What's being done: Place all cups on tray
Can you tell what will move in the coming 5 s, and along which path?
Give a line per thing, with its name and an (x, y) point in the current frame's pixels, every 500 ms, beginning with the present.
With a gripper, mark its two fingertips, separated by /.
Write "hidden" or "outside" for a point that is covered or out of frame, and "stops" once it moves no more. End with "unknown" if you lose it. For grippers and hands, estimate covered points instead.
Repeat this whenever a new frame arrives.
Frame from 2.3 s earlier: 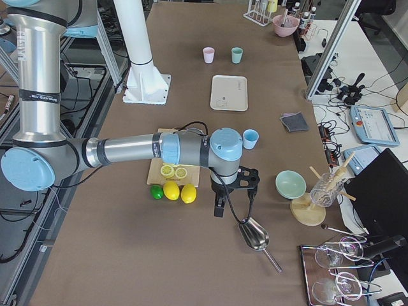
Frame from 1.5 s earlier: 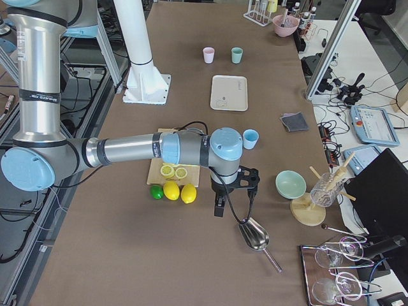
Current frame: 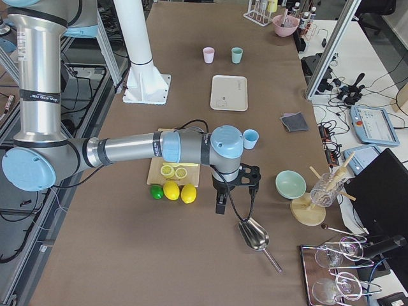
pink cup: (208, 55) (208, 55) (208, 55) (208, 55) (208, 55) (208, 55) (208, 55) (209, 55) (210, 54) (217, 55) (222, 57)
robot's left gripper: outside outside (245, 3)/(244, 7) (237, 23)/(236, 28) (222, 37)/(221, 42) (215, 42)/(214, 47) (211, 44)/(210, 50) (208, 48)/(207, 52) (209, 50)/(209, 50) (217, 49)/(217, 49) (223, 54)/(223, 54)
robot's right gripper: (224, 188)/(221, 210) (226, 185)/(223, 208) (227, 183)/(225, 206) (228, 183)/(226, 206) (230, 189)/(228, 212) (231, 182)/(230, 206) (236, 171)/(235, 194) (244, 152)/(242, 173) (245, 140)/(243, 159) (242, 136)/(240, 152) (229, 139)/(227, 155)

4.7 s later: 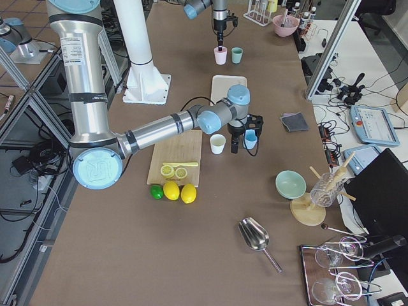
pink cup: (221, 55) (223, 59) (225, 62) (225, 65) (222, 69) (218, 73) hidden hidden hidden hidden hidden
white cup: (217, 144) (217, 144) (217, 144) (218, 142) (221, 132) (231, 114) (231, 103) (227, 92) (224, 91) (223, 93) (223, 95)
robot's left gripper: (220, 51)/(220, 51) (225, 56)/(225, 56) (226, 56)/(226, 57) (224, 61)/(224, 61) (222, 63)/(222, 64) (218, 69)/(218, 69) (220, 68)/(220, 70) (230, 51)/(230, 59) (245, 34)/(244, 42) (249, 33)/(247, 41) (246, 36)/(244, 43)
robot's right gripper: (237, 136)/(235, 152) (220, 142)/(219, 157) (213, 142)/(211, 156) (215, 143)/(214, 150) (221, 136)/(221, 137) (231, 117)/(231, 118) (231, 105)/(231, 105) (225, 92)/(225, 93) (222, 91)/(222, 92) (223, 96)/(223, 96) (223, 93)/(223, 96)

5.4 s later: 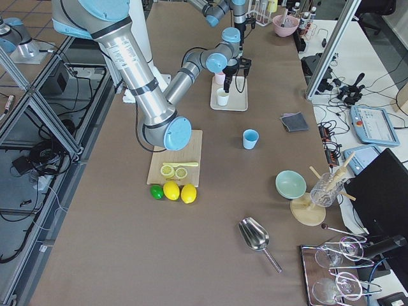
green cup: (237, 55) (240, 54) (243, 52) (246, 52) (247, 53) (247, 54) (244, 59) (242, 68) hidden hidden hidden
blue cup: (250, 139) (250, 139) (250, 139) (250, 139) (250, 139) (250, 138) (251, 128) (253, 110) (251, 100) (247, 94) (244, 94)
robot's left gripper: (242, 43)/(240, 50) (238, 49)/(237, 53) (240, 48)/(240, 49) (247, 46)/(247, 47) (248, 48)/(248, 48) (247, 49)/(247, 49) (244, 54)/(244, 54) (241, 64)/(241, 64) (243, 70)/(243, 70) (240, 73)/(240, 73) (244, 65)/(244, 70)
robot's right gripper: (230, 81)/(227, 92) (242, 79)/(239, 92) (253, 97)/(251, 111) (253, 123)/(253, 137) (251, 139)/(253, 153) (247, 138)/(248, 149) (250, 132)/(250, 132) (253, 113)/(253, 113) (251, 102)/(251, 102) (247, 97)/(247, 97) (244, 94)/(244, 94)

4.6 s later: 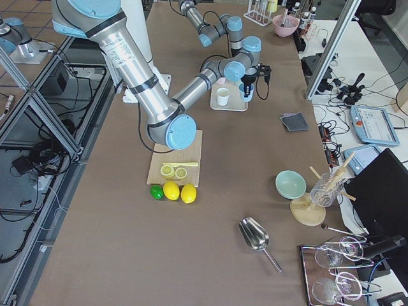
blue cup: (246, 92) (244, 94) (241, 96) stops
robot's left gripper: (240, 73)/(240, 74) (247, 60)/(246, 66) (253, 42)/(253, 49) (254, 37)/(254, 43) (256, 28)/(255, 34) (253, 21)/(252, 28) (251, 16)/(249, 23) (243, 5)/(240, 11) outside/(236, 3) outside outside
robot's right gripper: (246, 96)/(246, 97) (244, 94)/(244, 95) (239, 99)/(239, 99) (240, 95)/(240, 100) (249, 80)/(247, 92) (255, 87)/(254, 100) (255, 109)/(255, 124) (254, 149)/(256, 168) (241, 179)/(241, 200) (231, 194)/(229, 216) (227, 203)/(222, 225)

